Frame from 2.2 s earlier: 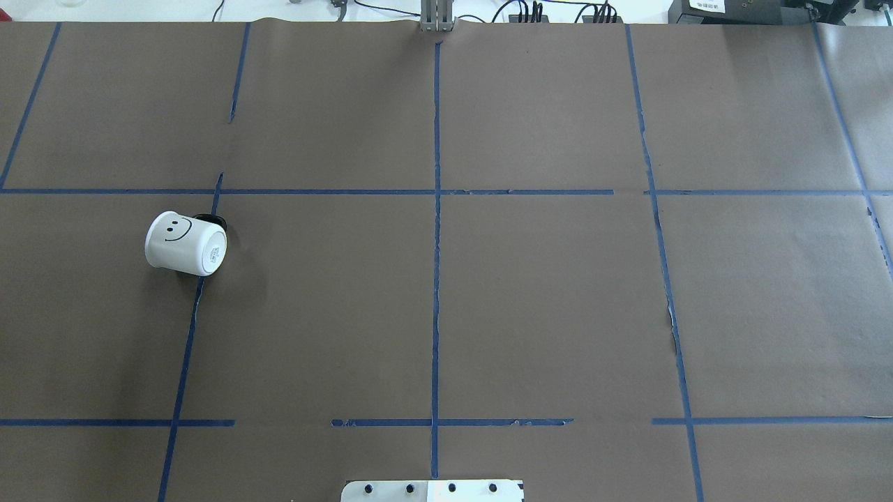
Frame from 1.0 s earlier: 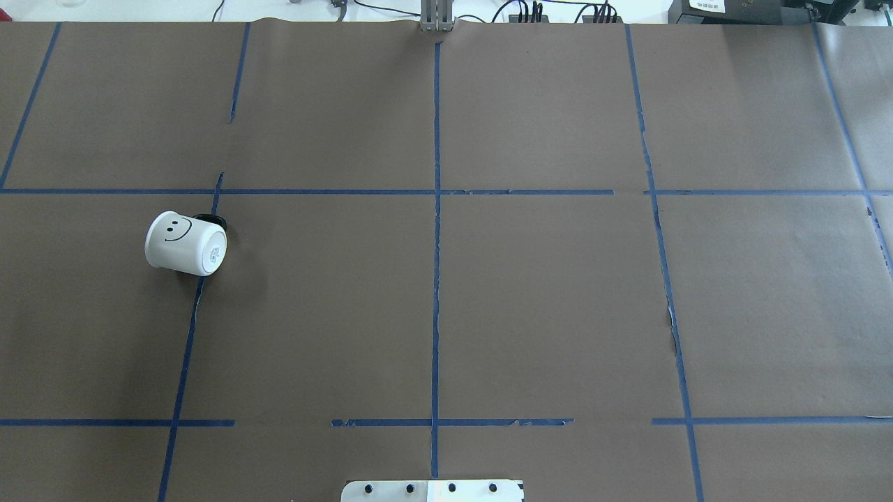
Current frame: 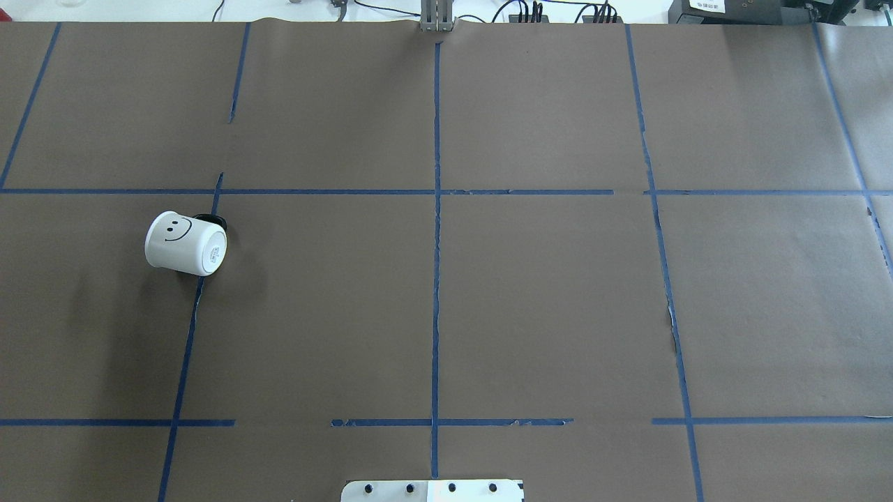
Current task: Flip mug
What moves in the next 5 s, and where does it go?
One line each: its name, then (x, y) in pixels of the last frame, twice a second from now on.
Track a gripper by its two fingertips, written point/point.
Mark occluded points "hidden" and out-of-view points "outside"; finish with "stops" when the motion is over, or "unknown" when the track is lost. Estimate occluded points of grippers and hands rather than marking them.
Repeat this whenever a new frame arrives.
white smiley mug with black handle: (187, 244) (187, 244) (187, 244) (191, 246) (212, 239) (248, 224) (284, 209) (331, 208) (383, 214) (422, 230) (431, 259)
robot's left gripper: outside (40, 222)/(75, 218) (139, 222)/(163, 217) (176, 241)/(194, 236) (202, 251)/(209, 247) (257, 218)/(258, 217) (289, 199)/(290, 197) (347, 170)/(350, 168) (417, 186)/(419, 185) (449, 226)/(452, 225) (454, 259)/(459, 259)

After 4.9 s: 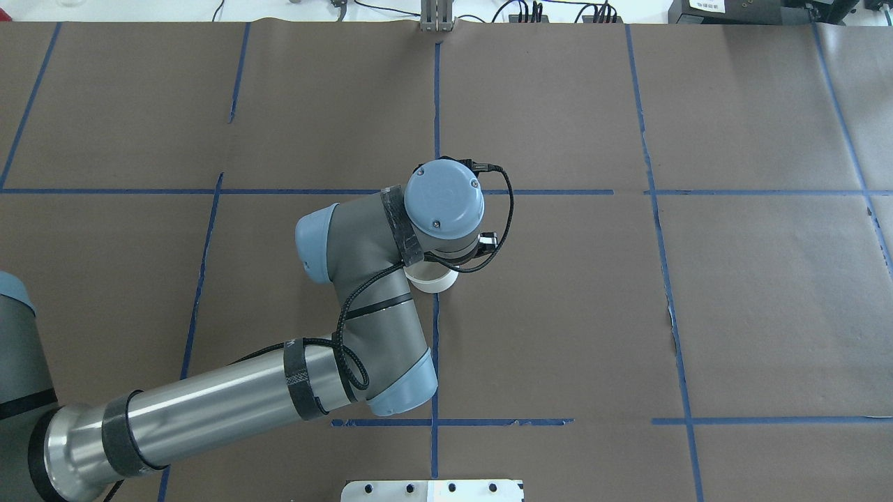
robot's left gripper: (454, 256)/(458, 256) (447, 258)/(486, 256) (340, 190)/(400, 189) (90, 112)/(150, 130) outside outside outside outside stops

